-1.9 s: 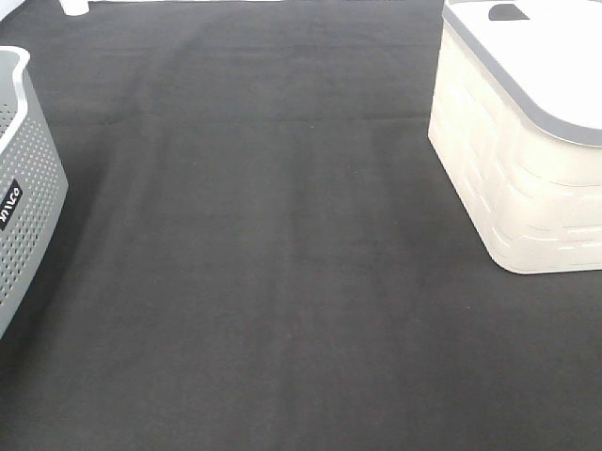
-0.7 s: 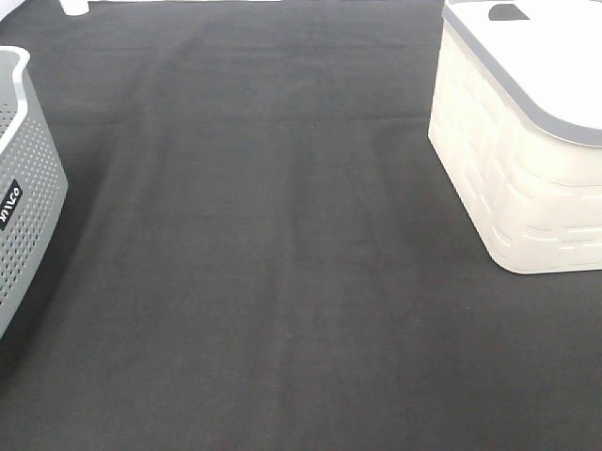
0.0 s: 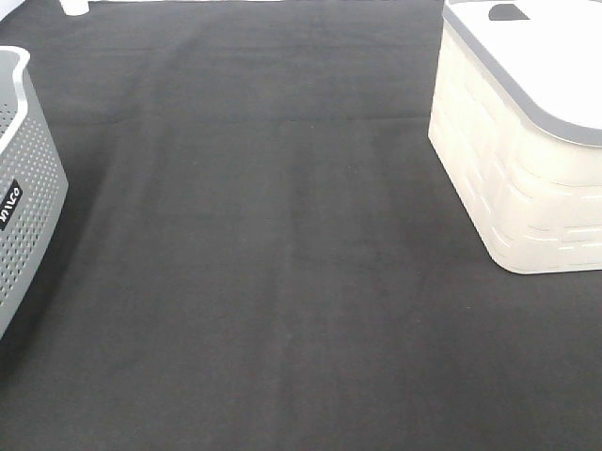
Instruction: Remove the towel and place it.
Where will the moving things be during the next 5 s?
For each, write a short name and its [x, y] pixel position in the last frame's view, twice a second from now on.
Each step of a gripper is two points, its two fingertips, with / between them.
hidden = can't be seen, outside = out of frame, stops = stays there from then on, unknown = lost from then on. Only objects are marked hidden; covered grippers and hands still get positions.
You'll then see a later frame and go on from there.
grey-purple towel: hidden hidden hidden hidden hidden hidden hidden [3, 111] hidden [93, 36] [149, 83]

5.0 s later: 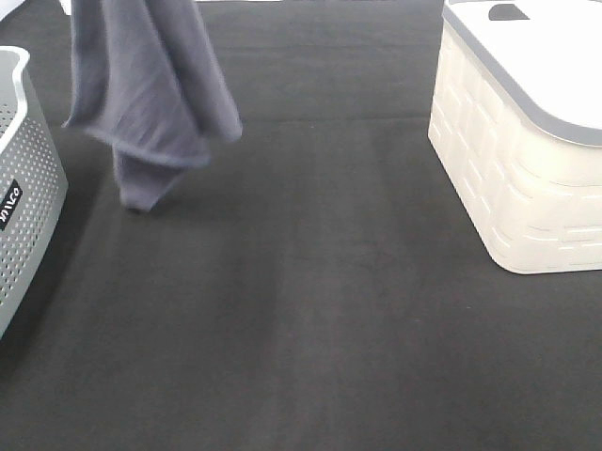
grey-purple towel: [149, 83] [182, 100] [221, 111] [236, 115] [235, 114] [236, 113] [240, 112] [236, 110] [216, 101] [206, 87] [247, 91]
right gripper: outside outside [378, 177]/[414, 155] [287, 186]/[321, 145] [182, 172]/[228, 140] [171, 131]/[242, 117] [184, 112]/[247, 106] [219, 112]/[229, 109] [213, 115]/[218, 111] [245, 98]/[250, 93] [314, 70]/[318, 65]

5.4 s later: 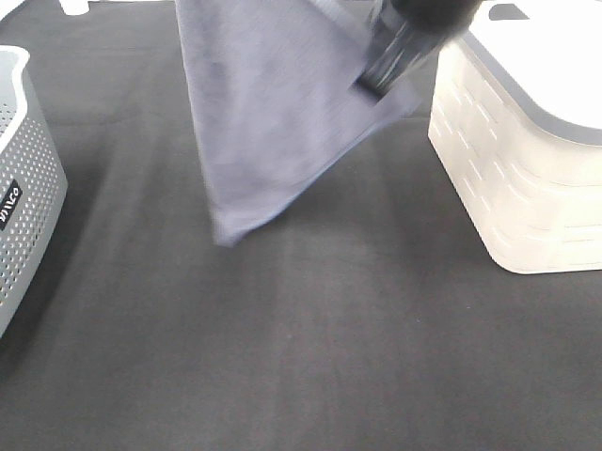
grey-purple towel: [280, 94] [305, 76] [294, 67] [255, 57] [267, 59] [280, 64] [291, 104] [288, 138] [281, 170] [278, 214] [277, 231]
left gripper: outside outside outside outside outside outside outside [154, 122]/[152, 127] [140, 182]/[138, 187] [142, 189]/[108, 240] [153, 140]/[105, 207]
right gripper: [369, 47]/[373, 43] outside outside outside outside outside outside [398, 105]/[398, 99] [395, 171]/[395, 166] [408, 236]/[411, 184] [415, 224]/[423, 151]

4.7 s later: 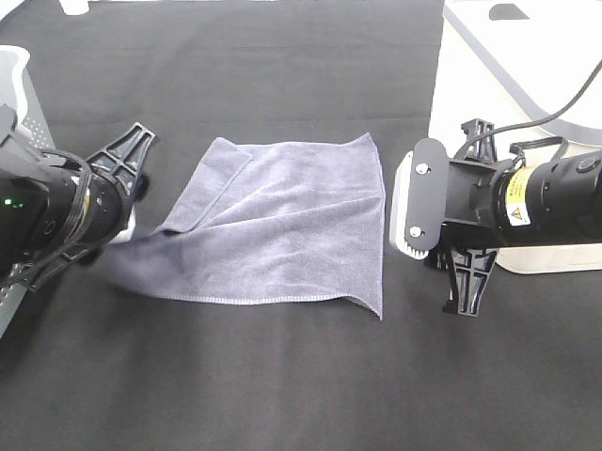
left gripper: [143, 184]/[94, 256] [159, 118]/[110, 183] [174, 52]/[127, 111] outside outside outside outside outside outside outside outside
right gripper: [414, 256]/[419, 183] [416, 208]/[425, 135] [419, 160]/[431, 86] outside outside outside outside outside outside outside outside

